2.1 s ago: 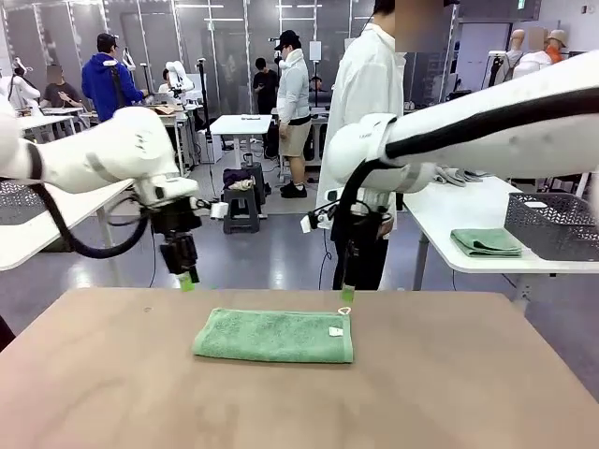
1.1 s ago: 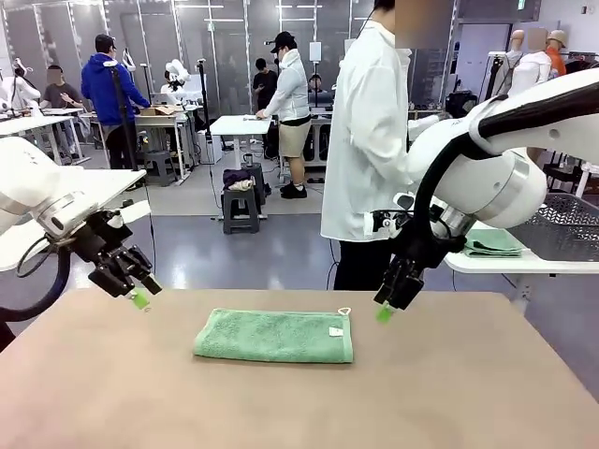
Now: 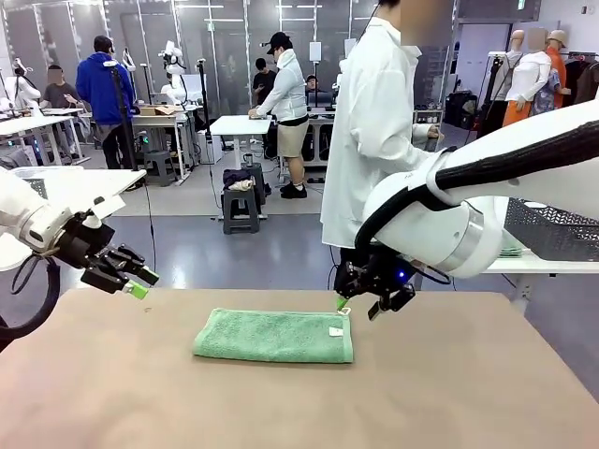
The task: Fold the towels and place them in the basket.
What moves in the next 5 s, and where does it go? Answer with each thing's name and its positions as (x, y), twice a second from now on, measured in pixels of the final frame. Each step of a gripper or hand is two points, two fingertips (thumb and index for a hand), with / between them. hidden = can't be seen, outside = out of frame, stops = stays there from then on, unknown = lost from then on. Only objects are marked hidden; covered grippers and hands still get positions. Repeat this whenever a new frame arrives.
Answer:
green towel: (275, 336) (275, 336) (275, 336) (275, 336) (275, 336) (275, 336) (275, 336) (275, 336) (275, 336) (278, 337) (292, 338)
blue-gray towel: (432, 154) (447, 163) (460, 160) (460, 170) hidden (432, 197) (438, 194) hidden hidden hidden hidden
hand on the left: outside outside outside (483, 152)/(487, 158) outside (431, 199)/(431, 209) outside outside outside outside outside
hand on the right: (438, 132)/(442, 139) (444, 141)/(446, 148) (455, 131)/(458, 139) (455, 136)/(458, 143) outside outside (446, 166)/(450, 172) outside outside outside outside
robot's right gripper: (369, 317)/(340, 307) (367, 322)/(337, 310) (370, 331)/(339, 322) (360, 336)/(330, 327) (360, 338)/(333, 331) (353, 342)/(332, 338) (351, 343)/(335, 340) (347, 343)/(337, 341) (342, 341)/(340, 341) (343, 341)/(341, 340) (376, 335)/(373, 334)

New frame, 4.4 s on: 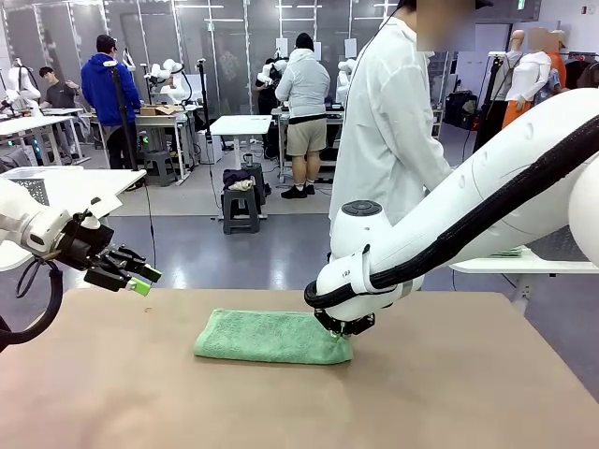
green towel: (275, 337) (289, 338) (302, 338) (298, 338) (285, 338) (280, 338) stops
blue-gray towel: hidden hidden (455, 181) hidden hidden hidden hidden hidden hidden hidden (487, 237)
hand on the right: outside outside (449, 166)/(458, 166) outside outside outside outside outside outside outside (484, 239)/(480, 248)
robot's right gripper: (342, 341)/(340, 341) (368, 336)/(366, 336) (378, 325)/(376, 325) (338, 300)/(336, 300) (287, 321)/(285, 321) (273, 317)/(271, 317) (267, 324)/(259, 323) (271, 323)/(248, 319) (324, 315)/(290, 310) (339, 322)/(304, 315) (339, 322)/(304, 314)

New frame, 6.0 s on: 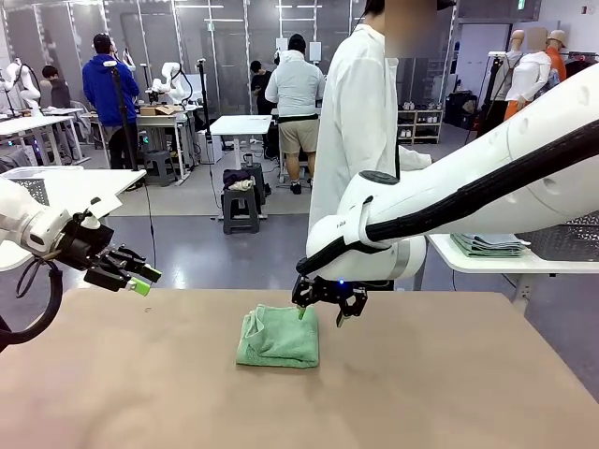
green towel: (278, 337) (278, 337) (278, 337) (278, 337) (278, 337) (279, 338) (279, 338) (296, 335) (380, 331) (458, 326) (475, 325)
white towel: hidden hidden (432, 180) (423, 186) (414, 192) hidden (365, 208) (343, 221) (314, 230) (297, 232) (297, 239)
hand on the left: outside outside outside outside (319, 251)/(314, 261) outside (370, 192)/(367, 199) (343, 195)/(341, 209) (306, 199)/(304, 213) (278, 203)/(279, 214) (277, 209)/(279, 219)
hand on the right: outside outside (433, 176)/(440, 180) outside outside outside (369, 194)/(364, 201) (343, 197)/(338, 206) (311, 199)/(307, 210) (286, 200)/(286, 210) (295, 209)/(296, 220)
robot's right gripper: (338, 324)/(302, 316) (334, 335)/(301, 325) (328, 339)/(301, 331) (324, 338)/(297, 331) (315, 336)/(302, 333) (311, 337)/(306, 336) (310, 335)/(307, 335) (316, 334)/(313, 333) (398, 320)/(394, 320) (485, 313)/(482, 313) (502, 308)/(488, 307)

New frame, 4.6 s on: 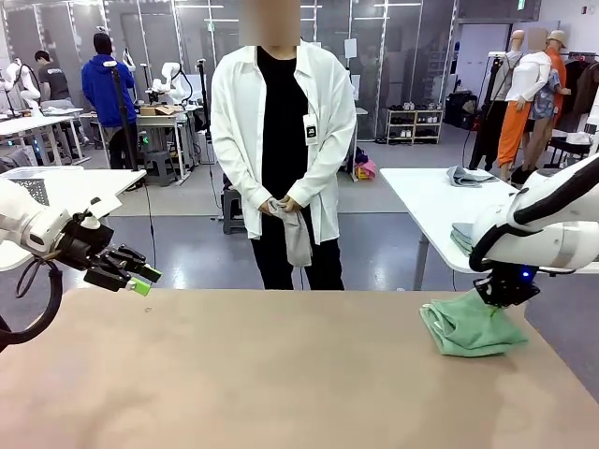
white towel: (294, 232) (298, 241) (305, 251) (314, 258) (306, 262) (283, 271) (264, 282) (268, 274) (273, 289) (262, 379) (271, 393)
hand on the left: (272, 204)/(274, 214) (279, 210)/(280, 220) (288, 217)/(289, 228) (300, 222)/(299, 234) (294, 225)/(294, 237) (263, 235)/(266, 248) (235, 246)/(239, 260) (226, 234)/(227, 247) (216, 234)/(212, 248) (200, 292)/(192, 307) (220, 328)/(211, 334)
hand on the right: (282, 200)/(282, 210) (299, 211)/(299, 222) (318, 222)/(318, 233) (331, 229)/(329, 239) (320, 234)/(319, 244) (295, 241)/(295, 251) (283, 249)/(283, 258) (305, 243)/(306, 251) (334, 257)/(341, 265) (354, 330)/(366, 336) (343, 329)/(350, 335)
robot's right gripper: (493, 311)/(490, 311) (505, 308)/(485, 306) (518, 296)/(482, 294) (529, 256)/(484, 252) (570, 219)/(516, 213) (575, 220)/(521, 215) stops

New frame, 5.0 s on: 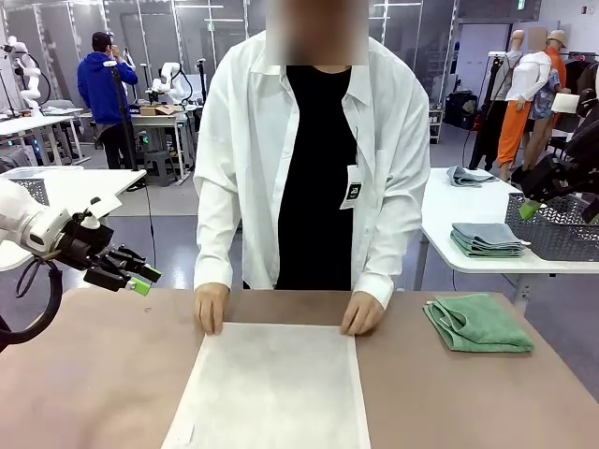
white towel: (271, 393) (264, 368) stops
blue-gray towel: (469, 177) (469, 177) (469, 177) (469, 177) (469, 177) (469, 177) hidden hidden (453, 178) (432, 193) (423, 198)
hand on the left: (220, 328)/(211, 334) (214, 308)/(206, 311) (223, 284)/(220, 290) (242, 282)/(235, 291) (283, 276)/(270, 289) (296, 272)/(287, 280) outside outside outside (444, 177)/(445, 186) (441, 181)/(440, 191)
hand on the right: (343, 329)/(350, 335) (331, 309)/(337, 313) (358, 270)/(366, 281) (354, 246)/(360, 257) (348, 234)/(353, 243) outside outside outside (445, 162)/(453, 158) (431, 160)/(438, 162) (424, 155)/(432, 155)
robot's left gripper: (150, 290)/(160, 277) (150, 290)/(160, 277) (150, 290)/(160, 277) (138, 277)/(153, 256) (156, 249)/(170, 221) (170, 275)/(183, 237) (160, 305)/(177, 264) (161, 306)/(178, 266) (151, 350)/(169, 307) (149, 405)/(163, 359) (156, 424)/(168, 378)
robot's right gripper: (575, 219)/(521, 213) (575, 219)/(521, 213) (575, 219)/(521, 213) (553, 208)/(504, 209) (456, 183)/(431, 209) (365, 222)/(363, 261) (347, 266)/(352, 307) (347, 266)/(353, 307) (354, 308)/(361, 351) (346, 360)/(348, 407) (341, 384)/(341, 432)

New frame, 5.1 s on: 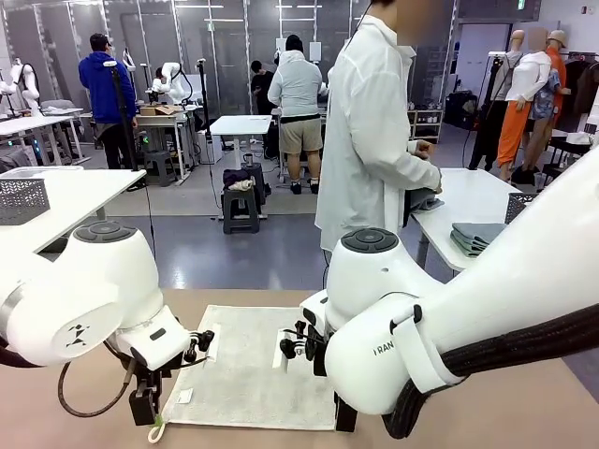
blue-gray towel: (422, 198) (423, 203) (420, 205) (433, 194) (457, 175) (480, 163) (490, 184) (461, 202) (447, 202) stops
hand on the left: (440, 182)/(439, 193) (442, 181)/(437, 193) (433, 187)/(426, 197) (447, 172)/(442, 183) (477, 143)/(475, 156) (498, 129)/(498, 143) (479, 175)/(475, 184) (443, 207)/(436, 217) (429, 203)/(419, 214) (465, 186)/(461, 198) (488, 191)/(480, 202)
hand on the right: (423, 154)/(431, 153) outside outside outside outside (471, 107)/(475, 114) outside outside outside outside outside
robot's left gripper: (157, 423)/(169, 377) (158, 424)/(169, 378) (163, 429)/(179, 384) (167, 433)/(183, 387) (169, 434)/(184, 391) (169, 433)/(182, 395) (170, 428)/(180, 397) (171, 426)/(180, 397) (172, 423)/(180, 401) (174, 420)/(180, 404) (177, 413)/(179, 409)
robot's right gripper: (342, 385)/(342, 432) (342, 386)/(342, 434) (349, 389)/(350, 437) (350, 395)/(352, 443) (349, 401)/(350, 444) (348, 402)/(349, 439) (347, 405)/(348, 436) (347, 405)/(347, 434) (346, 412)/(345, 434) (346, 413)/(346, 431) (345, 420)/(345, 421)

